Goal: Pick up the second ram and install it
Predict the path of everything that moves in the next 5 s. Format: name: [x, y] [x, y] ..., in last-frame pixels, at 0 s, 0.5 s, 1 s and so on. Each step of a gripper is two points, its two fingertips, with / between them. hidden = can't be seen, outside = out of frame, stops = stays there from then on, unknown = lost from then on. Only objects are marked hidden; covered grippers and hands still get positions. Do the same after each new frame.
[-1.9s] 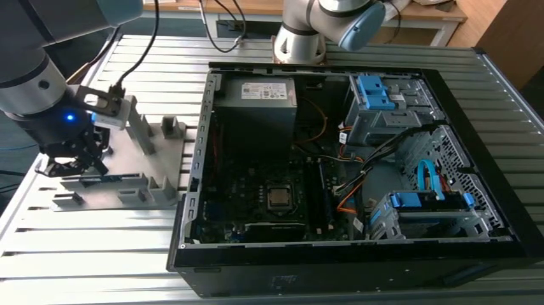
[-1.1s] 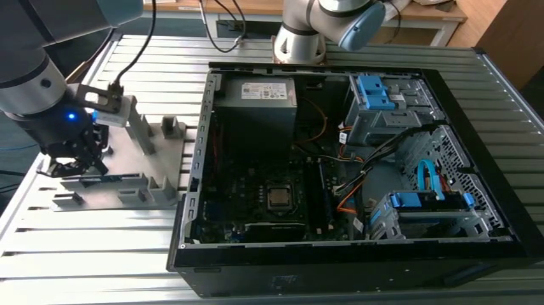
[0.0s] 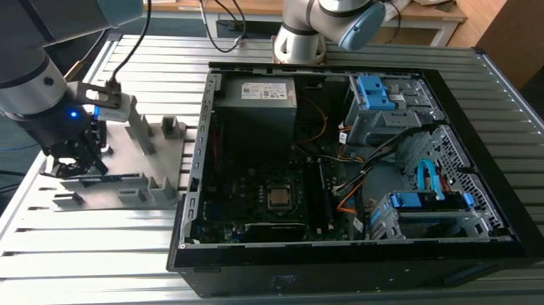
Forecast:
gripper: [99, 171]/[99, 171] [99, 171]/[99, 171] [99, 171]/[99, 172] [99, 172]/[99, 172] [99, 172]/[99, 172] [100, 170]/[98, 174] [101, 167]/[97, 177] [101, 169]/[97, 178] [102, 171]/[99, 181] [104, 174]/[101, 183] [105, 175]/[101, 184]

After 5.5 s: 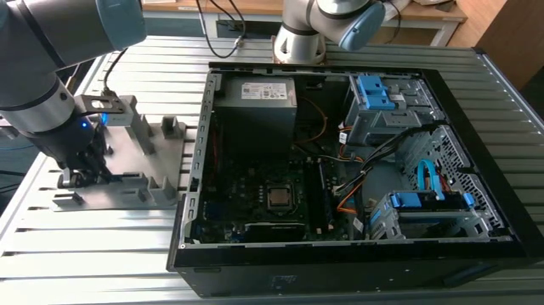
RAM stick: [101, 180] [101, 180] [101, 180] [101, 180] [99, 177] [97, 174] [95, 172] [93, 169] [92, 168] stops
gripper: [105, 176]/[102, 184] [103, 179]/[103, 180] [103, 179]/[103, 181] [103, 179]/[103, 181] [102, 176]/[101, 178] [99, 173]/[98, 175] [97, 170]/[96, 172] [96, 168]/[95, 170] [95, 167]/[94, 169] stops

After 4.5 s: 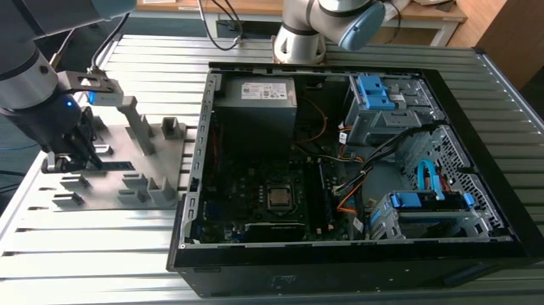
RAM stick: [92, 167] [91, 165] [89, 164] [88, 161] [86, 159] [85, 157] [83, 155] [82, 153] [81, 151] stops
gripper: [94, 166]/[93, 168] [93, 165]/[92, 166] [92, 163]/[91, 165] [91, 162]/[90, 163] [89, 160]/[88, 162] [87, 157]/[86, 159] [85, 154]/[84, 156] [83, 152]/[83, 154] [82, 150]/[81, 152] [80, 149]/[80, 150] [79, 147]/[78, 149]

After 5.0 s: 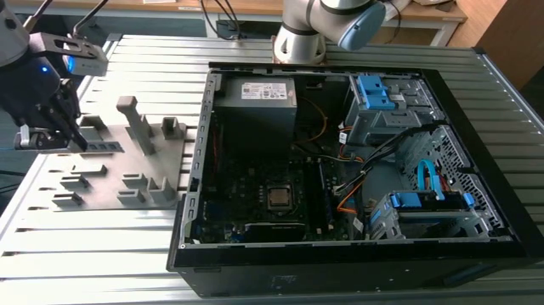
RAM stick: [79, 147] [78, 146] [77, 145] [76, 144] [74, 142] [73, 140] [72, 139] [71, 137] [70, 136] stops
gripper: [79, 147]/[78, 149] [78, 145]/[77, 147] [77, 144]/[76, 146] [76, 142]/[75, 144] [74, 141]/[73, 143] [73, 139]/[72, 141] [72, 138]/[71, 140] [71, 137]/[70, 139] [70, 135]/[69, 137] stops

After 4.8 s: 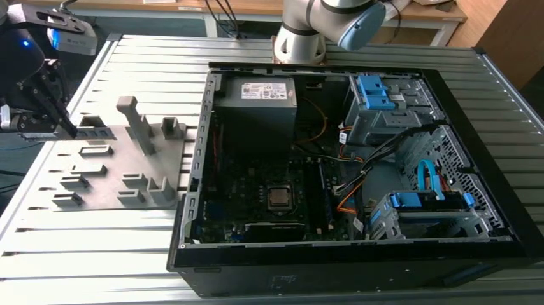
RAM stick: [69, 134] [68, 133] [66, 132] [65, 130] [64, 129] [63, 128] [62, 127] [60, 125] [57, 122] [54, 118] [51, 115]
gripper: [69, 134]/[68, 135] [68, 132]/[67, 134] [67, 131]/[66, 133] [66, 130]/[65, 132] [65, 128]/[64, 130] [64, 127]/[63, 129] [63, 126]/[62, 128] [61, 124]/[61, 126] [59, 121]/[58, 123] [56, 117]/[55, 119] [53, 114]/[52, 116]

